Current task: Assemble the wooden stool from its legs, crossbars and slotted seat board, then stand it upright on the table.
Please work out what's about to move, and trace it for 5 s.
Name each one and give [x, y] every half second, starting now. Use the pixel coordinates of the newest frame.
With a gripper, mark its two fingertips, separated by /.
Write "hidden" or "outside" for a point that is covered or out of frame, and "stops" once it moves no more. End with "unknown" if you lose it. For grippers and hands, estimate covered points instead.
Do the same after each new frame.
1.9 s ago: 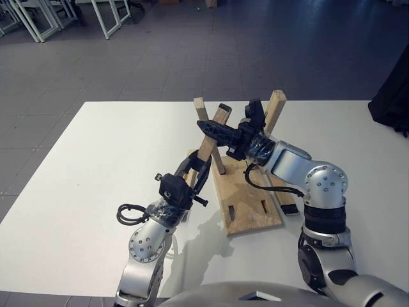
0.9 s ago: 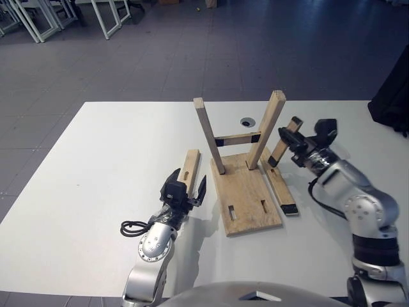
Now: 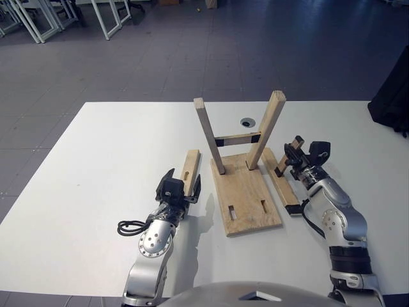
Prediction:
wooden crossbar with black ends: [289, 157] [295, 157] [302, 157] [309, 157] [309, 157] [309, 157] [311, 157] [316, 159] [300, 151] [279, 115] [257, 78]
wooden leg: [281, 181] [288, 180] [294, 179] [300, 178] [300, 178] [300, 178] [302, 178] [305, 177] [289, 170] [239, 145] [190, 120]
left gripper: [174, 168]/[200, 174] [173, 168]/[199, 174] [172, 168]/[198, 174] [171, 168]/[197, 173] [172, 170]/[197, 176] [172, 172]/[197, 177] [173, 172]/[199, 177] [174, 172]/[199, 177] [174, 169]/[197, 173] [183, 149]/[201, 151] [192, 129]/[204, 129]
right gripper: [284, 145]/[292, 144] [298, 121]/[308, 120] [311, 97]/[323, 96] [325, 72]/[339, 72] [316, 121]/[334, 121] [304, 155]/[329, 156] [288, 188]/[311, 188] [297, 193]/[316, 193] [291, 188]/[304, 187] [265, 178]/[275, 170] [238, 169]/[245, 154]

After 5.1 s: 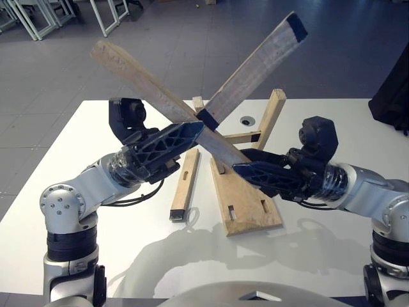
slotted wooden seat board: [245, 193] [245, 193] [246, 193] [247, 191] [249, 184] [250, 185] [249, 185] [248, 185] [247, 187] [246, 187] [240, 188]
wooden leg: [210, 136] [210, 136] [210, 136] [211, 134] [220, 127] [224, 127] [222, 127] stops
wooden leg: [266, 130] [266, 130] [266, 130] [267, 128] [274, 125] [279, 127] [277, 127] [275, 127] [274, 128] stops
wooden crossbar with black ends: [238, 139] [238, 139] [238, 139] [239, 137] [247, 132] [251, 132] [249, 133] stops
wooden crossbar with black ends: [252, 71] [252, 113] [252, 153] [253, 178] [259, 183] [261, 183] [261, 186] [261, 189] [260, 189] [257, 189] [247, 190]
wooden leg: [180, 115] [194, 136] [206, 159] [214, 182] [219, 183] [222, 179] [222, 183] [222, 187] [221, 187] [219, 187] [208, 183]
wooden leg: [185, 184] [185, 184] [185, 184] [185, 184] [185, 184] [185, 184] [185, 184] [185, 184] [185, 184] [185, 184] [177, 164]
left gripper: [194, 125]/[204, 124] [209, 143]/[219, 150] [221, 161]/[230, 175] [226, 179]/[232, 195] [231, 179]/[234, 198] [232, 179]/[234, 197] [226, 187]/[227, 207] [220, 196]/[220, 216] [182, 172]/[199, 179] [175, 189]/[192, 191] [167, 183]/[182, 182]
right gripper: [233, 167]/[240, 150] [260, 159]/[268, 150] [280, 156]/[289, 151] [274, 167]/[283, 159] [271, 180]/[282, 172] [270, 200]/[284, 189] [267, 200]/[282, 189] [264, 200]/[281, 189] [263, 203]/[278, 193] [268, 193]/[283, 183] [265, 204]/[280, 191]

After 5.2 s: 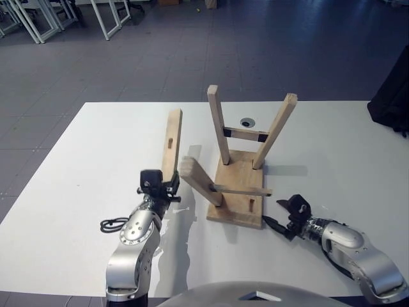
slotted wooden seat board: [237, 188] [234, 189] [234, 189] [234, 189] [234, 189] [234, 189] [233, 189] [236, 187] [247, 180] [246, 175] [246, 171]
wooden leg: [219, 126] [222, 123] [222, 123] [222, 123] [222, 123] [222, 123] [223, 123] [227, 122] [242, 115] [244, 111] [245, 108]
wooden leg: [275, 132] [277, 134] [277, 134] [277, 134] [277, 134] [277, 134] [277, 136] [281, 134] [294, 129] [294, 126] [294, 123]
wooden crossbar with black ends: [246, 134] [248, 135] [248, 135] [248, 135] [248, 135] [248, 135] [249, 136] [252, 134] [266, 128] [267, 124] [267, 121]
wooden crossbar with black ends: [241, 190] [231, 190] [231, 190] [231, 190] [231, 190] [231, 190] [228, 189] [232, 187] [244, 173] [242, 166] [240, 161]
wooden leg: [201, 181] [191, 177] [191, 177] [191, 177] [191, 177] [191, 177] [190, 175] [194, 172] [209, 158] [209, 151] [209, 146]
wooden leg: [171, 150] [141, 36] [241, 49] [274, 60] [325, 102] [309, 186] [292, 198] [286, 195] [282, 183] [277, 174] [274, 169]
left gripper: [162, 171]/[177, 170] [127, 84]/[146, 83] [196, 98]/[207, 107] [196, 103]/[206, 114] [155, 90]/[166, 99] [157, 123]/[173, 128] [162, 126]/[177, 132] [163, 129]/[178, 134] [162, 133]/[177, 138] [152, 106]/[167, 110] [180, 105]/[193, 111]
right gripper: [262, 216]/[276, 201] [268, 133]/[283, 122] [230, 69]/[233, 58] [235, 72]/[233, 77] [291, 115]/[295, 111] [273, 200]/[276, 182] [260, 210]/[263, 189] [257, 203]/[263, 187] [256, 193]/[268, 178] [253, 185]/[265, 170] [250, 179]/[263, 165]

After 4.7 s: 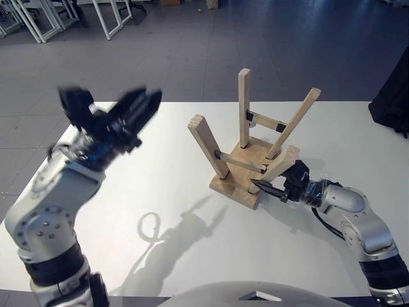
slotted wooden seat board: [245, 172] [246, 170] [246, 168] [246, 165] [247, 163] [248, 165] [251, 168] [248, 166] [233, 160] [228, 159] [229, 159]
wooden leg: [244, 109] [245, 107] [247, 105] [248, 103] [249, 102] [246, 104] [245, 106] [237, 106] [214, 102] [211, 102] [211, 102]
wooden leg: [293, 123] [294, 123] [294, 121] [294, 119] [294, 118] [292, 118] [294, 118] [287, 114] [264, 106] [259, 106] [259, 106]
wooden crossbar with black ends: [267, 122] [267, 120] [268, 118] [269, 116] [269, 115] [267, 115] [268, 118] [261, 115] [239, 109] [234, 109] [234, 109]
wooden crossbar with black ends: [240, 162] [240, 160] [240, 157] [240, 153] [241, 152] [242, 154] [247, 159] [245, 159] [232, 156] [227, 153] [227, 153]
wooden leg: [208, 147] [209, 145] [210, 141] [211, 137] [211, 135] [212, 139] [217, 145] [215, 147] [201, 147] [196, 144] [196, 144]
wooden leg: [274, 170] [274, 168] [273, 165] [272, 161] [271, 158] [274, 160] [281, 164] [279, 161] [266, 153] [260, 150] [260, 150]
left gripper: [145, 88]/[161, 91] [203, 116]/[215, 125] [238, 135]/[247, 147] [240, 105]/[250, 119] [243, 89]/[254, 105] [161, 111]/[174, 117] [111, 113]/[128, 116] [211, 184]/[221, 192] [188, 187]/[197, 194] [188, 188]/[198, 195] [186, 190]/[196, 197]
right gripper: [251, 180]/[263, 166] [250, 178]/[263, 164] [250, 175]/[262, 161] [250, 171]/[260, 157] [250, 168]/[260, 155] [252, 172]/[262, 157] [259, 177]/[268, 161] [258, 176]/[266, 159] [249, 172]/[255, 152] [268, 160]/[274, 137] outside

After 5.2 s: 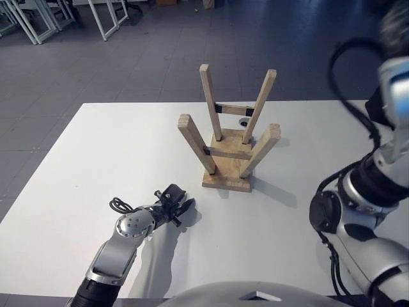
slotted wooden seat board: [229, 159] [229, 159] [229, 158] [230, 155] [209, 166] [204, 169] [204, 169] [201, 170] [213, 177] [222, 194] [228, 226]
wooden leg: [211, 102] [211, 101] [211, 100] [201, 102] [209, 106] [212, 107] [212, 107] [210, 107] [235, 119] [254, 136] [263, 161]
wooden leg: [259, 106] [259, 106] [259, 105] [248, 99] [246, 125] [246, 132] [246, 132] [243, 133] [254, 154] [267, 173] [284, 191]
wooden crossbar with black ends: [235, 109] [235, 108] [236, 107] [224, 105] [225, 120] [226, 124] [226, 124] [223, 125] [240, 139] [255, 156] [267, 178]
wooden crossbar with black ends: [228, 153] [228, 153] [229, 152] [235, 149] [179, 150] [165, 150] [165, 150] [162, 150] [173, 149] [180, 157] [181, 180]
wooden leg: [197, 144] [197, 143] [197, 143] [205, 146] [159, 136] [147, 133] [147, 133] [144, 132] [165, 131] [179, 139] [184, 163]
wooden leg: [261, 150] [261, 150] [262, 150] [268, 141] [198, 163] [180, 169] [180, 169] [175, 169] [174, 172] [172, 180] [169, 196]
left gripper: [185, 191]/[194, 199] [184, 141]/[196, 145] [184, 91]/[198, 92] [161, 65]/[178, 65] [64, 13]/[91, 13] [144, 98]/[163, 118] [170, 143]/[187, 161] [186, 140]/[194, 150] [186, 149]/[189, 160] [186, 157]/[185, 169] [187, 164]/[181, 176]
right gripper: outside outside [267, 58]/[279, 61] [309, 75]/[332, 77] [244, 94]/[265, 71] [304, 57]/[321, 45] [298, 72]/[316, 63] [296, 68]/[314, 58] [285, 133]/[293, 116] [280, 177]/[283, 156] [285, 188]/[292, 168]

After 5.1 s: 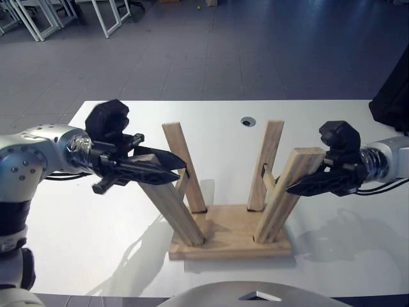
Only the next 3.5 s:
slotted wooden seat board: [229, 232] [229, 226] [229, 226] [229, 225] [234, 219] [229, 212] [233, 154] [231, 116]
wooden leg: [265, 166] [268, 181] [268, 181] [268, 180] [265, 171] [259, 166] hidden [254, 130]
wooden leg: [288, 194] [281, 173] [281, 173] [278, 173] [274, 162] [265, 152] [276, 196] [268, 164]
wooden crossbar with black ends: [270, 182] [268, 184] [268, 184] [268, 182] [265, 173] hidden hidden hidden
wooden crossbar with black ends: [181, 185] [205, 177] [205, 177] [205, 177] [202, 170] [193, 170] hidden hidden
wooden leg: [185, 168] [200, 171] [200, 171] [201, 171] [196, 169] [189, 169] hidden hidden
wooden leg: [169, 200] [194, 161] [194, 161] [195, 161] [192, 161] [182, 157] [187, 206] [192, 165]
left gripper: [187, 165]/[180, 177] [157, 94]/[162, 95] [141, 187]/[148, 198] [166, 203]/[171, 232] [189, 203]/[196, 224] [179, 202]/[184, 221] [170, 141]/[175, 135] [150, 96]/[135, 73]
right gripper: [286, 190]/[294, 170] [286, 118]/[288, 109] [321, 219]/[327, 209] [286, 265]/[289, 226] [269, 230]/[276, 210] [270, 220]/[279, 199] [278, 125]/[283, 131] [305, 78]/[292, 111]

